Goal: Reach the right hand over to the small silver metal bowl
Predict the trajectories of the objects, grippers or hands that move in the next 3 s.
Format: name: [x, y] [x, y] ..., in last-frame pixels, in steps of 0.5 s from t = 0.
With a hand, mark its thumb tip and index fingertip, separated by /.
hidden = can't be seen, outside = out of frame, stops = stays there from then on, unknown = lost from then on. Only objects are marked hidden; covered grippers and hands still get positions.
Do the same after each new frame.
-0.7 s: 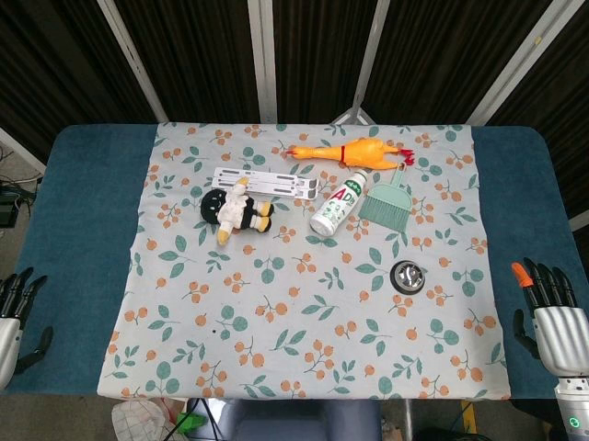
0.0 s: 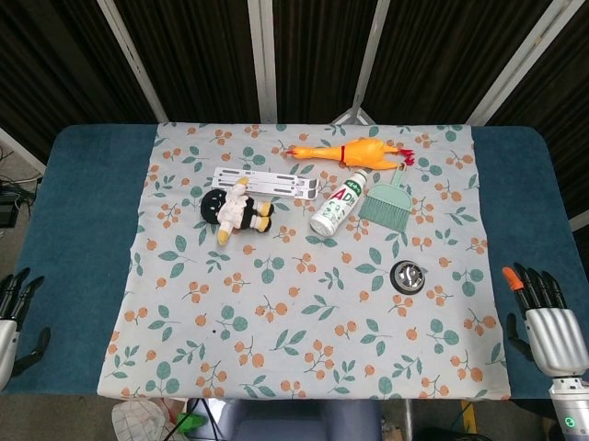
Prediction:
right robot hand: [511, 315]/[506, 269] [469, 301]/[459, 259] [440, 283]/[430, 244] [411, 272]/[401, 237] [398, 275]/[390, 241] [402, 280]/[393, 247] [399, 285]/[387, 253]

